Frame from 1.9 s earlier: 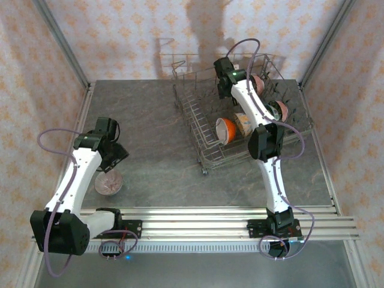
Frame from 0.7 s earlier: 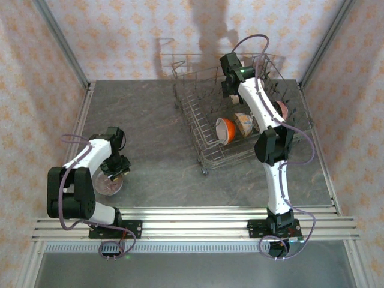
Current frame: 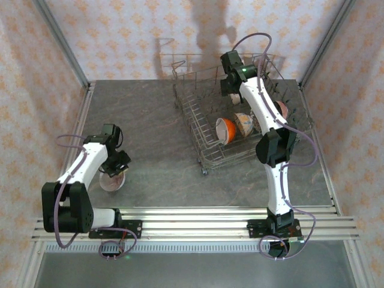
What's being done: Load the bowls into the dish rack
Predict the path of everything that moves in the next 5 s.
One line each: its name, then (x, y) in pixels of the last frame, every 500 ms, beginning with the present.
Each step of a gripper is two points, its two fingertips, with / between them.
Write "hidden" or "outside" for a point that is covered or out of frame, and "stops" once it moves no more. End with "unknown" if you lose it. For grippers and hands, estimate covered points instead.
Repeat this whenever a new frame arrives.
lilac bowl: (112, 178) (121, 138) (128, 127) (129, 125) (130, 123) (132, 120) (135, 115) (137, 113) (146, 111) (165, 86) (184, 83)
robot's left gripper: (123, 171)/(124, 170) (126, 126)/(127, 125) (131, 113)/(131, 112) (130, 111)/(130, 110) (131, 110)/(131, 109) (132, 108)/(132, 107) (134, 106)/(134, 105) (136, 106)/(136, 105) (137, 108)/(139, 96) (129, 106)/(134, 91) (137, 127)/(145, 114)
robot's right gripper: (230, 90)/(251, 86) (190, 86)/(212, 79) (158, 116)/(173, 108) (141, 125)/(153, 117) (139, 124)/(150, 118) (139, 121)/(147, 117) (142, 116)/(145, 115) (145, 115)/(147, 114) (158, 109)/(159, 109) (179, 86)/(180, 86) (215, 55)/(216, 56)

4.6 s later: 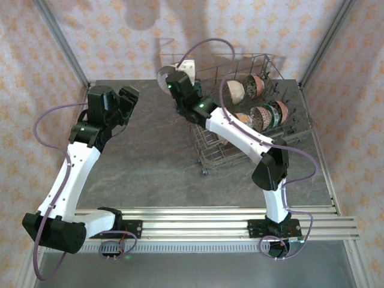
lilac bowl: (169, 80) (187, 84) (206, 88) (214, 91) (215, 94) (214, 96) (213, 97) stops
robot's left gripper: (129, 108)/(135, 93) (137, 129)/(146, 117) (139, 131)/(147, 119) (141, 132)/(149, 121) (141, 133)/(149, 121) (141, 132)/(149, 121) (142, 132)/(151, 121) (143, 132)/(152, 122) (144, 133)/(153, 122) (157, 122)/(168, 113) (183, 116)/(195, 110)
robot's right gripper: (185, 78)/(187, 78) (218, 57)/(220, 57) (229, 74)/(230, 74) (226, 81)/(227, 81) (228, 84)/(229, 84) (224, 89)/(225, 89) (224, 89)/(225, 89) (218, 92)/(222, 91) (212, 96)/(221, 94) (207, 94)/(221, 91) (216, 80)/(233, 78)

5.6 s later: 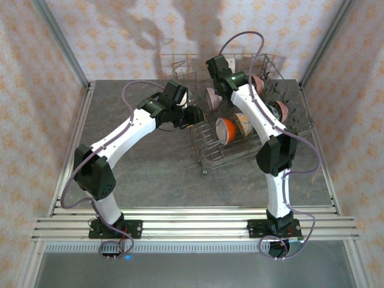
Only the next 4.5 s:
lilac bowl: (213, 99) (213, 99) (213, 99) (211, 97) (197, 95) (182, 96) (176, 96) stops
wire dish rack: (240, 112) (240, 112) (240, 112) (237, 112) (219, 111) (199, 111) (192, 111) stops
cream bowl: hidden hidden hidden hidden (218, 93) (205, 95) (199, 95) stops
pink bowl with dark patterned interior: (255, 86) (255, 86) (255, 86) (254, 86) (242, 91) (229, 94) (223, 94) stops
orange bowl: (226, 131) (226, 131) (226, 131) (222, 129) (201, 128) (182, 129) (175, 130) stops
yellow and blue floral bowl: (244, 124) (244, 124) (244, 124) (240, 123) (219, 125) (200, 128) (193, 128) stops
brown patterned bowl: hidden hidden hidden (257, 119) (239, 123) (220, 127) (213, 127) stops
green patterned bowl: (270, 116) (270, 116) (270, 116) (267, 116) (249, 121) (230, 127) (223, 128) stops
pink bowl: (279, 112) (279, 112) (279, 112) (276, 113) (259, 119) (242, 125) (235, 126) stops
robot's left gripper: (195, 122)/(203, 119) (195, 124)/(206, 120) (201, 124)/(207, 122) (196, 120)/(196, 120) (168, 113)/(168, 113) (141, 113)/(141, 113) (133, 113)/(133, 113) (92, 109)/(116, 99) (91, 158)/(112, 148) (103, 144)/(124, 137)
robot's right gripper: (224, 85)/(241, 83) (224, 85)/(241, 83) (224, 86)/(241, 84) (226, 82)/(243, 81) (236, 79)/(254, 79) (250, 87)/(268, 88) (273, 91)/(290, 97) (287, 118)/(307, 128) (269, 134)/(289, 142) (260, 135)/(281, 140)

